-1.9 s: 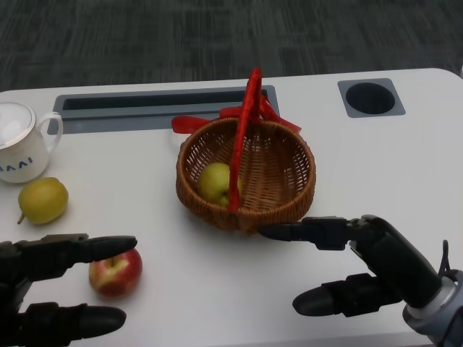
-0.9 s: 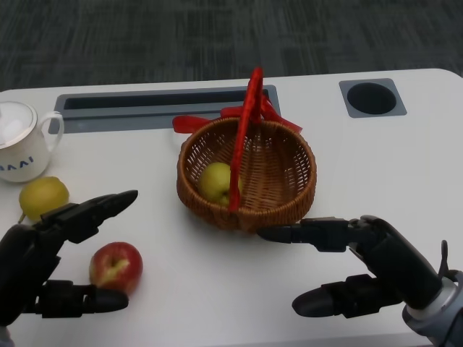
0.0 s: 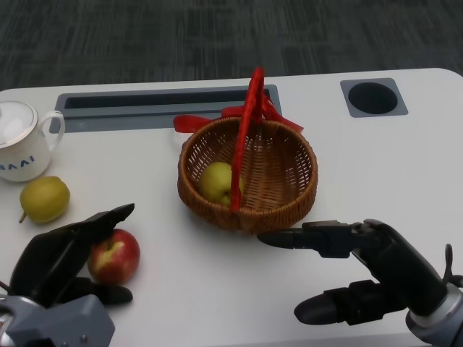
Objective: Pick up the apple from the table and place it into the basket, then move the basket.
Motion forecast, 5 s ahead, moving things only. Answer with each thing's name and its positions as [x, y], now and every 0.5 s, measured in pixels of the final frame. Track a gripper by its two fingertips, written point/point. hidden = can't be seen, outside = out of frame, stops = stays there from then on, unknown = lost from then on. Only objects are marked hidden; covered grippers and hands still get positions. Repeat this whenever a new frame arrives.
red apple: [114, 257] [115, 250] [128, 228] [151, 204] [167, 184] [181, 166] [194, 148] [224, 146] [251, 155] [267, 174] [267, 174]
left gripper: [134, 206]/[132, 296] [135, 205]/[132, 285] [147, 183]/[147, 263] [173, 159]/[168, 241] [190, 141]/[183, 222] [203, 124]/[195, 203] [217, 107]/[207, 184] [224, 103]/[215, 188] [224, 103]/[215, 196] [217, 101]/[203, 202] [191, 153]/[175, 246]
right gripper: [257, 236]/[294, 312] [258, 236]/[295, 313] [258, 236]/[295, 312] [257, 237]/[295, 312] [256, 239]/[293, 314] [255, 242]/[292, 317] [253, 245]/[291, 320] [253, 245]/[291, 321] [255, 244]/[293, 320] [260, 242]/[300, 317] [273, 231]/[320, 301]

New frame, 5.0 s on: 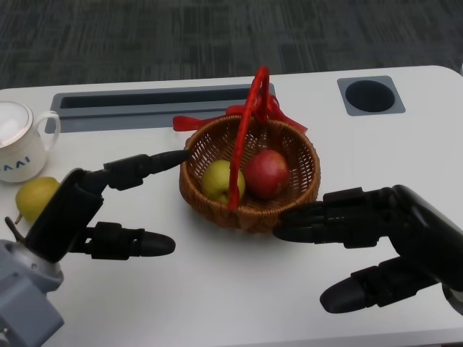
red apple: [267, 174] [268, 174] [269, 174] [265, 174] [283, 173] [282, 172] [298, 162] [319, 150] [353, 133] [379, 122] [388, 123]
wicker basket with red handle: [250, 168] [250, 168] [251, 168] [250, 169] [264, 165] [263, 162] [278, 149] [299, 133] [335, 120] [362, 111] [371, 112]
yellow-green pear: [223, 181] [224, 181] [224, 181] [223, 185] [242, 184] [241, 183] [255, 170] [274, 153] [310, 129] [337, 112] [347, 113]
left gripper: [191, 153]/[175, 246] [179, 163]/[166, 251] [168, 172]/[156, 256] [161, 178]/[151, 259] [161, 177]/[151, 258] [160, 175]/[152, 254] [160, 177]/[153, 253] [160, 179]/[153, 253] [157, 201]/[150, 275] [151, 222]/[144, 296] [139, 236]/[134, 311]
right gripper: [273, 231]/[320, 301] [264, 214]/[309, 275] [256, 196]/[297, 249] [252, 187]/[287, 231] [267, 204]/[286, 247] [256, 204]/[279, 249] [269, 181]/[291, 224] [289, 153]/[307, 194] [326, 134]/[336, 173] [355, 123]/[357, 160] [364, 125]/[365, 162]

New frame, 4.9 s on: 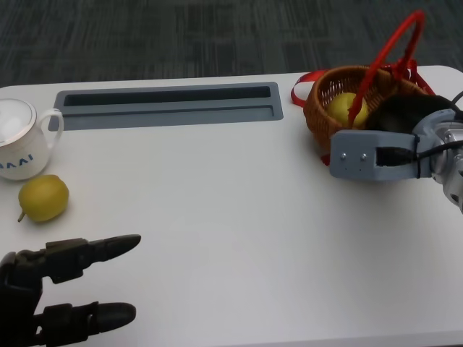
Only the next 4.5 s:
left gripper: [140, 237]/[135, 312] [141, 230]/[135, 303] [148, 222]/[141, 294] [153, 220]/[145, 291] [155, 222]/[147, 290] [156, 221]/[147, 288] [156, 219]/[147, 286] [159, 217]/[149, 285] [161, 215]/[151, 285] [163, 214]/[153, 285]
right gripper: [364, 125]/[364, 162] [366, 116]/[362, 163] [363, 97]/[356, 160] [370, 87]/[370, 159] [387, 83]/[396, 160] [392, 98]/[414, 191] [370, 127]/[400, 233] [328, 153]/[360, 254] [280, 179]/[315, 266] [242, 200]/[279, 275]

